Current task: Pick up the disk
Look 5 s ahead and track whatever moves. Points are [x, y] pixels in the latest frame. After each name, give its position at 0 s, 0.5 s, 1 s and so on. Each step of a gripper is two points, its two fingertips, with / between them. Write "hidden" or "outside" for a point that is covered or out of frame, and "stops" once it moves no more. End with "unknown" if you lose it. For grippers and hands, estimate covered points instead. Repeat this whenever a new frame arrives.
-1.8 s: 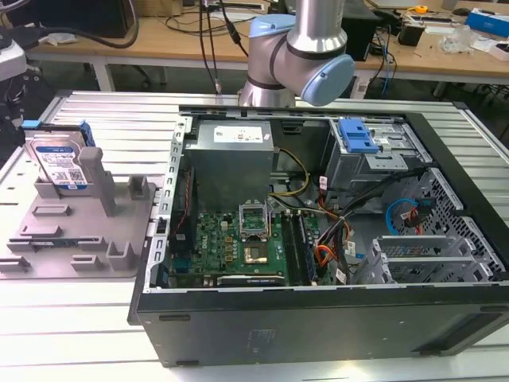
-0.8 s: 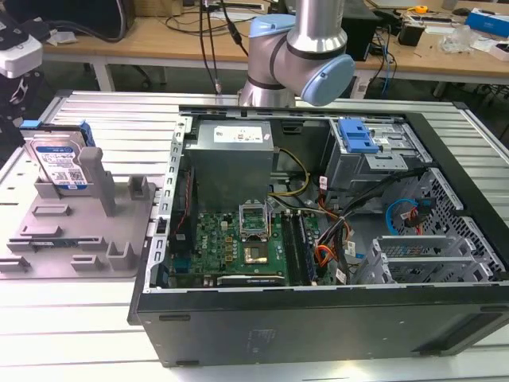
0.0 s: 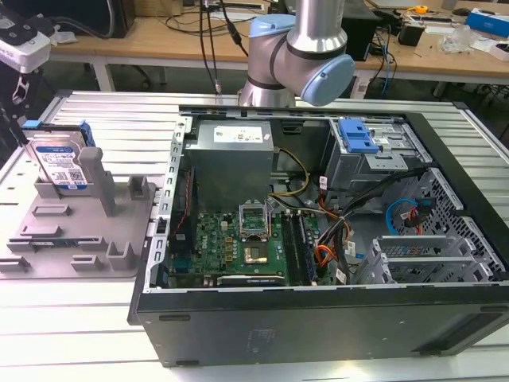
robot gripper: [25, 143]/[20, 136] [33, 138]/[25, 131] [35, 137]/[27, 130] [34, 137]/[28, 130] [33, 135]/[31, 127] [32, 134]/[32, 126] [30, 134]/[32, 126] [28, 132]/[31, 125] [27, 131]/[31, 123] [21, 128]/[28, 119] [11, 122]/[24, 110]

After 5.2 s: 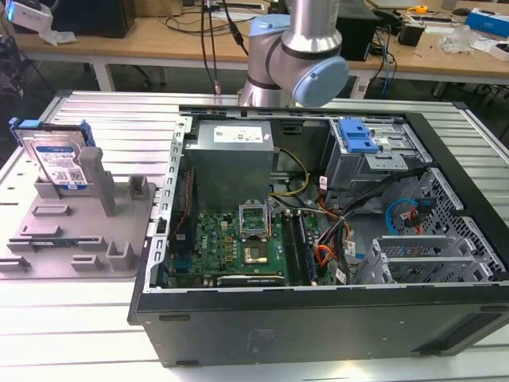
robot gripper: [7, 120]/[23, 106] [5, 118]/[24, 102] [7, 120]/[27, 101] [9, 122]/[30, 102] [12, 125]/[31, 106] [14, 129]/[33, 109] [17, 132]/[36, 113] [20, 135]/[38, 116] [23, 139]/[41, 120] [26, 142]/[43, 123] [28, 143]/[44, 126]

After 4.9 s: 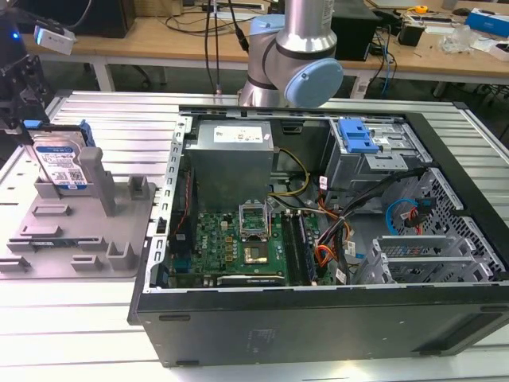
robot gripper: [28, 143]/[44, 125] [30, 144]/[43, 128] [30, 145]/[43, 130] [30, 145]/[42, 131] [31, 146]/[42, 132] [32, 147]/[43, 133] stops

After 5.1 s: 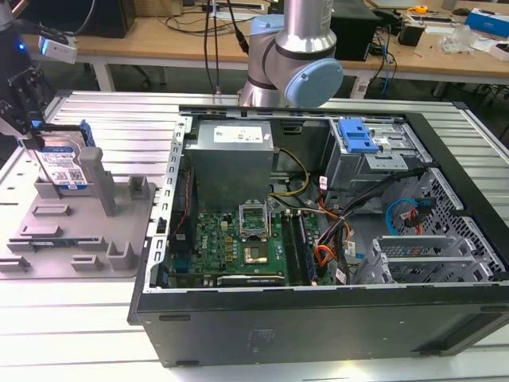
hard disk in blue caddy: [60, 162] [60, 162] [60, 162] [60, 162] [60, 162] [59, 160] [55, 151] [50, 137] [42, 116] [33, 95] [24, 75]
robot gripper: [36, 149]/[44, 136] [35, 147]/[43, 135] [34, 145]/[42, 134] [34, 145]/[42, 134] [35, 147]/[42, 136] [34, 146]/[41, 134] [28, 136]/[36, 124] [19, 120]/[28, 108] [7, 96]/[16, 84] [1, 72]/[5, 60] outside

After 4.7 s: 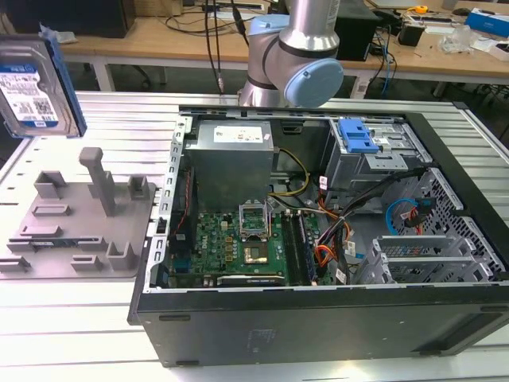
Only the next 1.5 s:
hard disk in blue caddy: [29, 87] [21, 67] [18, 59] [18, 59]

